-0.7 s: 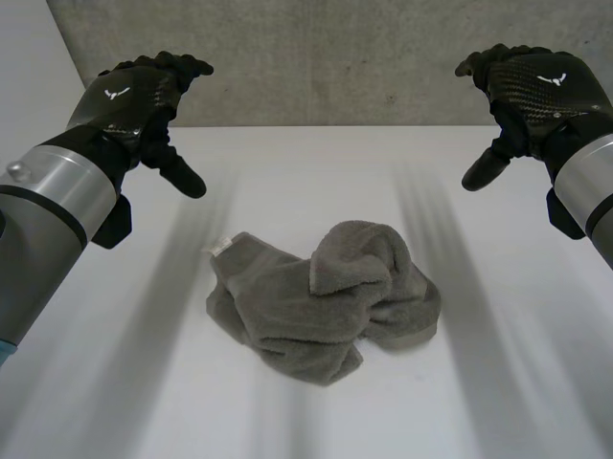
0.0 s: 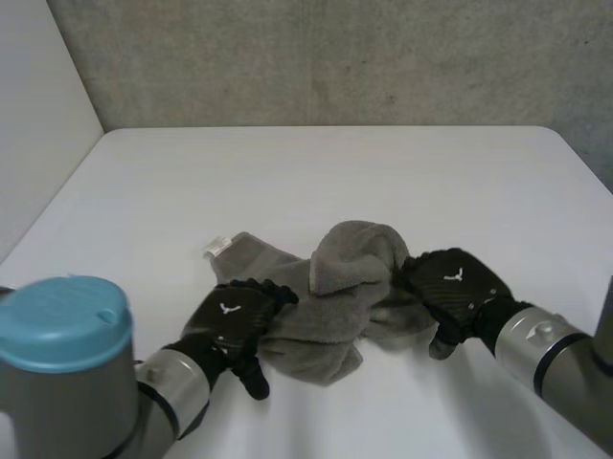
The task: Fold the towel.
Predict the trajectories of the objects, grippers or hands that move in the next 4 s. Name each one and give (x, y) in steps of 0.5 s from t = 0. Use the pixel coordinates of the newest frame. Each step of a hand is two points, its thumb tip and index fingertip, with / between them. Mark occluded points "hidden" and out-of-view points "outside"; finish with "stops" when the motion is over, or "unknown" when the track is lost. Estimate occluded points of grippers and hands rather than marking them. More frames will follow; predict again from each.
gray towel: (323, 299) (327, 292) (331, 285) (335, 277) (335, 277) (335, 277) (335, 276) (334, 257) (332, 241)
left robot hand: (261, 393)/(294, 299) (246, 338)/(273, 253) (231, 283)/(251, 206) (216, 229)/(230, 160) (184, 273)/(203, 189) (201, 342)/(231, 270) (222, 313)/(238, 275) (190, 246)/(203, 218) (164, 193)/(175, 172)
right robot hand: (438, 353)/(396, 281) (446, 308)/(413, 240) (455, 264)/(431, 199) (464, 219)/(449, 158) (453, 267)/(409, 189) (396, 288)/(361, 266) (397, 247)/(385, 233) (478, 212)/(465, 196) (542, 185)/(530, 165)

